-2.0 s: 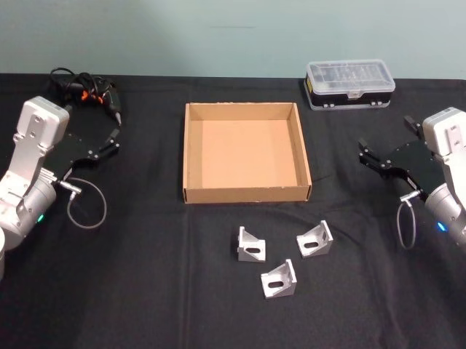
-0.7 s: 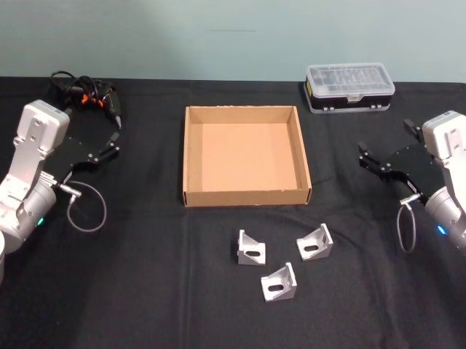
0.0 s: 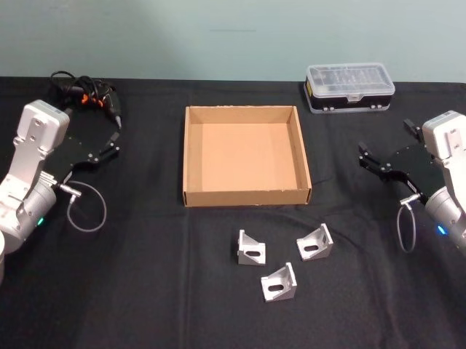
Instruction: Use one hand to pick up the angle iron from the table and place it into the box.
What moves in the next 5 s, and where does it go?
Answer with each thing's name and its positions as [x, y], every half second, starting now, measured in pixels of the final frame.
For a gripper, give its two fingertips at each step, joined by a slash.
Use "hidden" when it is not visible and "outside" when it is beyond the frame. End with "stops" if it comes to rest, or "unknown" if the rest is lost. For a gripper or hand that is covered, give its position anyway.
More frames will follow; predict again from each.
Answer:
robot's right gripper: [362, 145]/[405, 123] [367, 132]/[411, 108] [370, 118]/[410, 85] [358, 155]/[383, 114] [343, 216]/[354, 172] [341, 245]/[343, 198] [328, 255]/[327, 209] [327, 261]/[324, 215] [324, 265]/[320, 220] [323, 266]/[319, 226] [317, 259]/[315, 237]

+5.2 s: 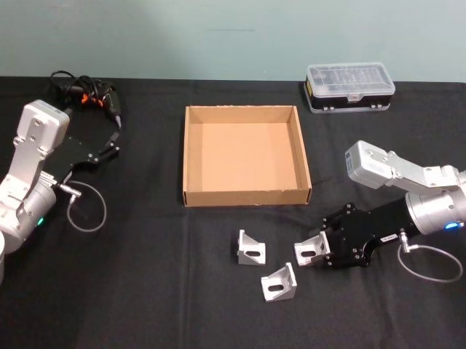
silver angle bracket: [312, 249] [303, 208] [293, 148] [278, 136] [272, 153] [266, 164] stops
robot's right gripper: [317, 259]/[314, 237] [309, 225]/[308, 203] [294, 160]/[299, 139] [275, 147]/[282, 128] [274, 162]/[281, 145] [273, 171]/[286, 139] [274, 158]/[291, 120] [295, 152]/[309, 107] [309, 203]/[315, 156] [305, 256]/[303, 206] [298, 289]/[292, 238]

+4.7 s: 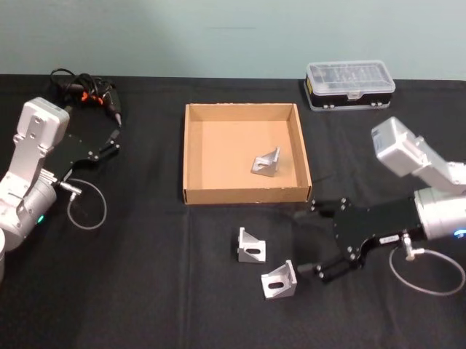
silver angle bracket: [280, 282] [280, 282] [280, 282] [280, 282] [279, 283] [278, 285] [276, 288] [268, 253] [259, 161] [245, 139] [233, 149]
robot's right gripper: [303, 271]/[298, 221] [296, 292]/[290, 241] [293, 303]/[286, 252] [291, 305]/[284, 255] [287, 307]/[280, 257] [286, 305]/[280, 264] [281, 296]/[277, 272] [272, 266]/[270, 241] [260, 169]/[266, 146] [244, 145]/[252, 126] [230, 156]/[238, 137]

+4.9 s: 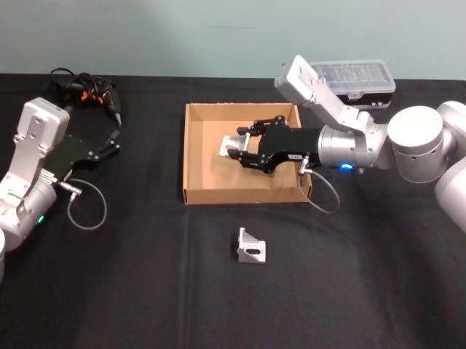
silver angle bracket: [234, 147] [229, 159] [234, 155] stops
robot's right gripper: [233, 153]/[240, 135] [226, 162]/[234, 141] [223, 172]/[237, 134] [228, 165]/[245, 125] [250, 162]/[268, 120] [259, 213]/[271, 168] [250, 251]/[259, 205] [247, 268]/[254, 222] [241, 268]/[248, 223] [234, 269]/[241, 224] [235, 260]/[241, 229]

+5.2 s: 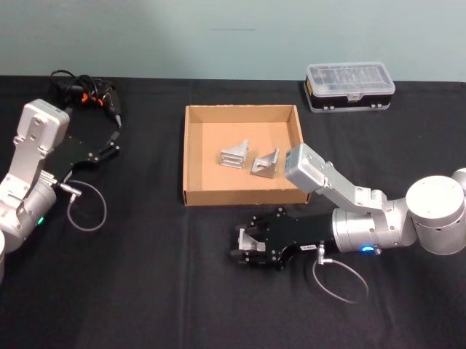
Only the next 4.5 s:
silver angle bracket: [250, 248] [249, 217] [246, 181] [243, 144] [234, 159] [208, 177] stops
robot's right gripper: [236, 254]/[240, 233] [234, 226]/[238, 206] [240, 151]/[249, 132] [227, 149]/[235, 131] [220, 166]/[227, 149] [218, 172]/[228, 145] [218, 168]/[235, 129] [265, 119]/[297, 86] [350, 122]/[392, 100] [358, 130]/[401, 110]

